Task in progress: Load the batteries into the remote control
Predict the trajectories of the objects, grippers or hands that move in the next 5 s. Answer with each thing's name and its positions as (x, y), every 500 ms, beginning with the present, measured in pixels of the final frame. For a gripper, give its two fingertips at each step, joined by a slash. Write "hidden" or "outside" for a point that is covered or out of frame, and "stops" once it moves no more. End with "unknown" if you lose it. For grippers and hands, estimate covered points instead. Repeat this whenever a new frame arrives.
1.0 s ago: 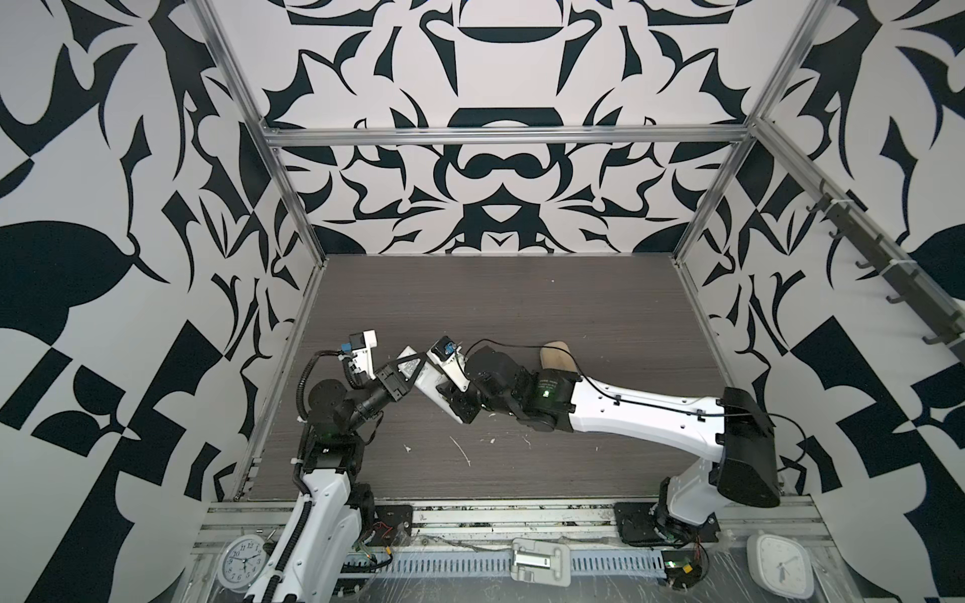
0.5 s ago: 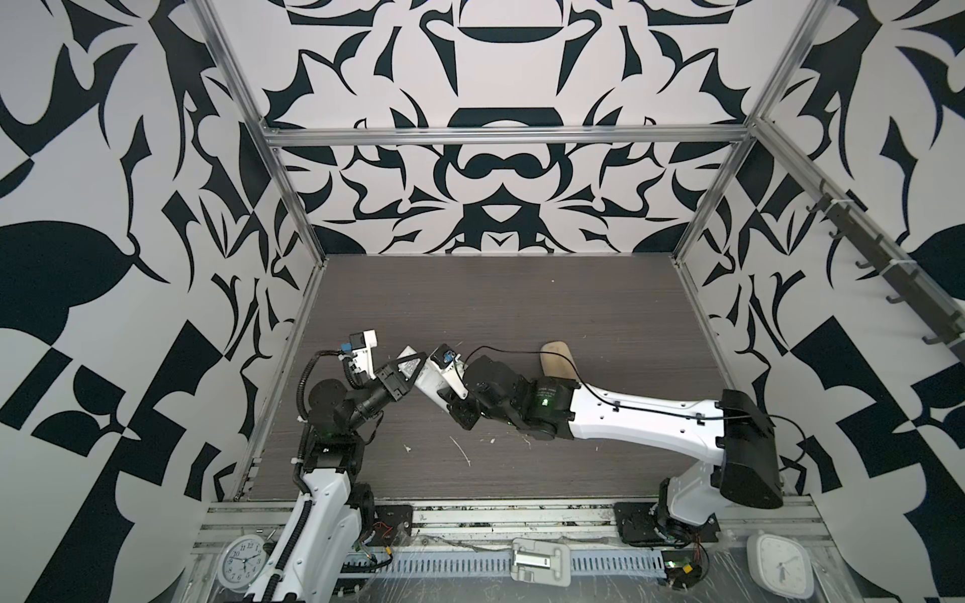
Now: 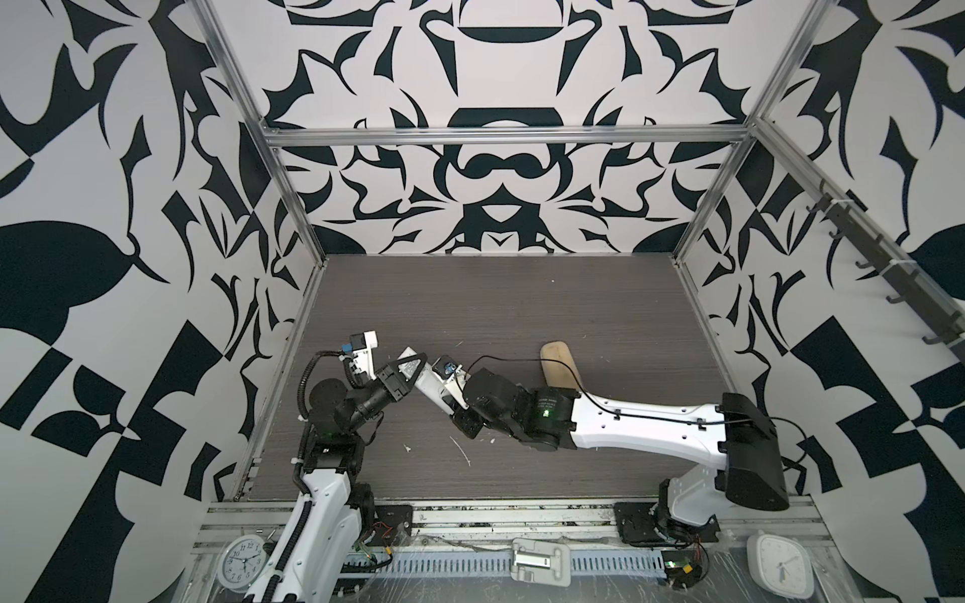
white remote control: (436, 386) (436, 386) (436, 386) (436, 386) (436, 386) (437, 387) (438, 389) (422, 383) (398, 381) (392, 381) (404, 386)
robot's left gripper: (424, 357)/(426, 356) (424, 357)/(426, 356) (424, 357)/(426, 357) (424, 357)/(426, 357) (426, 359)/(428, 358) (428, 360)/(430, 359) (427, 361)/(429, 360) (414, 357)/(418, 354) (386, 340)/(394, 338) (390, 347)/(396, 349) (399, 362)/(404, 364)
robot's right gripper: (445, 398)/(453, 389) (445, 399)/(453, 389) (444, 401)/(453, 389) (442, 410)/(460, 385) (462, 392)/(481, 369) (452, 403)/(468, 382) (449, 400)/(466, 382) (483, 388)/(504, 363) (516, 405)/(537, 375) (532, 408)/(554, 376) (536, 411)/(558, 378)

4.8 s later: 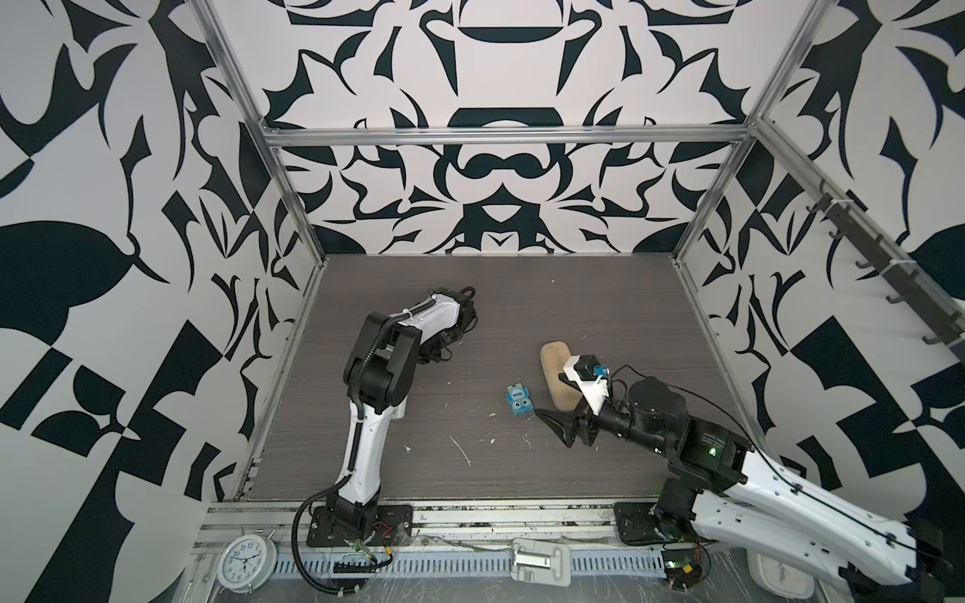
robot's left gripper: (397, 358)/(402, 359) (402, 366)/(413, 368) (402, 352)/(440, 349) (355, 349)/(400, 339) (335, 359)/(380, 344) (330, 375)/(372, 358) (337, 371)/(378, 360) (341, 351)/(379, 342) stops
robot's right gripper: (535, 410)/(558, 377) (539, 408)/(563, 376) (556, 385)/(592, 360) (579, 366)/(621, 355) (596, 356)/(639, 354) (618, 349)/(658, 359) (615, 345)/(656, 348) (616, 341)/(657, 342) (617, 351)/(656, 355) stops

